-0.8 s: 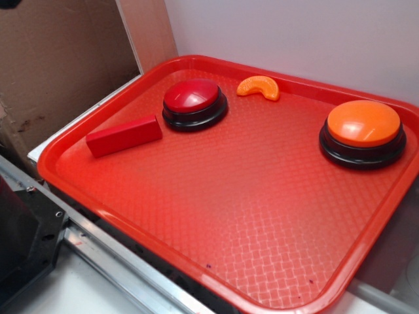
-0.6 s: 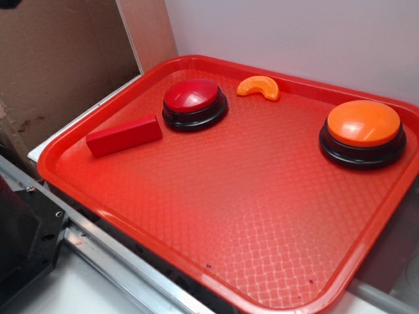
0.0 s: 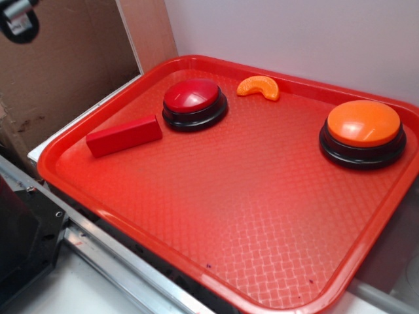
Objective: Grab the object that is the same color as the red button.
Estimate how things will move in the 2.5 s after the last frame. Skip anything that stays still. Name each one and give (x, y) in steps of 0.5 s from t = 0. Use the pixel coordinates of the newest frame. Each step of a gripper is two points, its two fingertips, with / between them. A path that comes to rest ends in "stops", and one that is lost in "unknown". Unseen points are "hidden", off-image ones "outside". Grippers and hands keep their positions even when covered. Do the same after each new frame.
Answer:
red rectangular block: (124, 136) (124, 136) (124, 136) (124, 136) (118, 132) (112, 128)
robot's right gripper: (8, 7)/(34, 28) (51, 47)/(65, 77) (104, 84)/(112, 111) (140, 127)/(147, 153) (147, 129)/(152, 148) (132, 122)/(139, 133)

